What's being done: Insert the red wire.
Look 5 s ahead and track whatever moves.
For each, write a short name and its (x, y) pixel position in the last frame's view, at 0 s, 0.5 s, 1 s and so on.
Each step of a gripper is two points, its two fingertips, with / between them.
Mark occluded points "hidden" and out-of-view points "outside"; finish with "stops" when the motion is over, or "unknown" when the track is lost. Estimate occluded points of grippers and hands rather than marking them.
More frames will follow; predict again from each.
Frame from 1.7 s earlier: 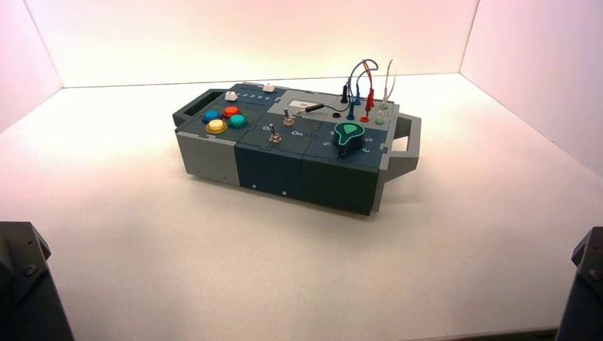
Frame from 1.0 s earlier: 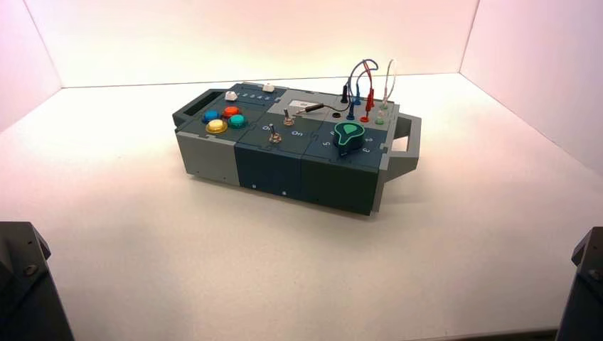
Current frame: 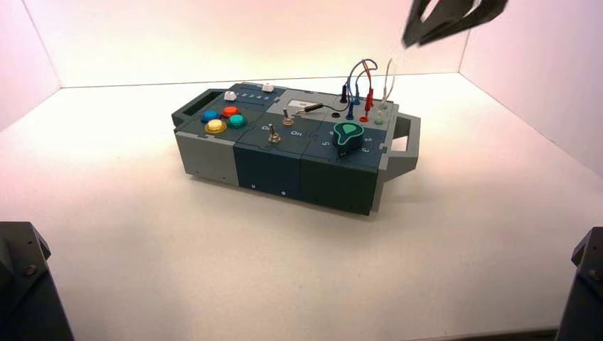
robot's right gripper: (403, 27)/(439, 29) (362, 66)/(411, 61) (348, 69)/(395, 61) (344, 72)/(391, 62) (355, 71)/(401, 62) (350, 78)/(395, 68) (346, 89)/(390, 79) (344, 96)/(387, 86) (343, 99)/(385, 89) (351, 100)/(383, 92) (355, 99)/(381, 93)

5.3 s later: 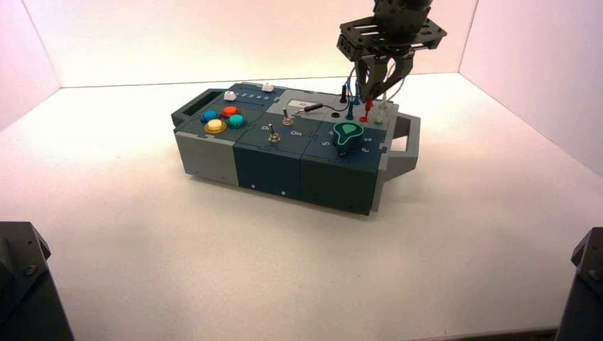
robot's right gripper: (353, 95)/(377, 89) (355, 99)/(374, 94) (361, 98)/(369, 96) (363, 98)/(370, 96) (361, 91)/(368, 89) (360, 89)/(368, 88) (359, 96)/(367, 94) stops

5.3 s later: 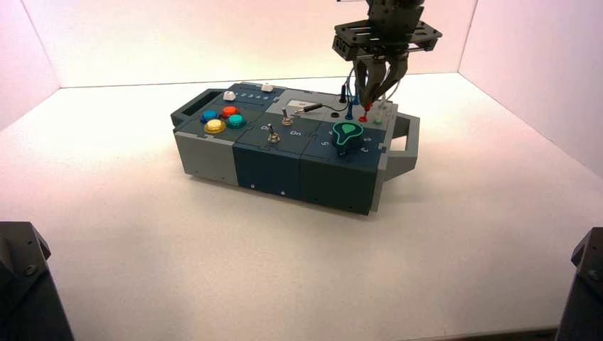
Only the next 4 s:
robot's right gripper: (359, 97)/(367, 95) (360, 94)/(368, 92) (359, 95)/(367, 94) (358, 99)/(366, 98) (356, 103)/(364, 102) (354, 108)/(361, 107) (352, 110)/(360, 108) (345, 111)/(361, 108) (338, 82)/(361, 78)

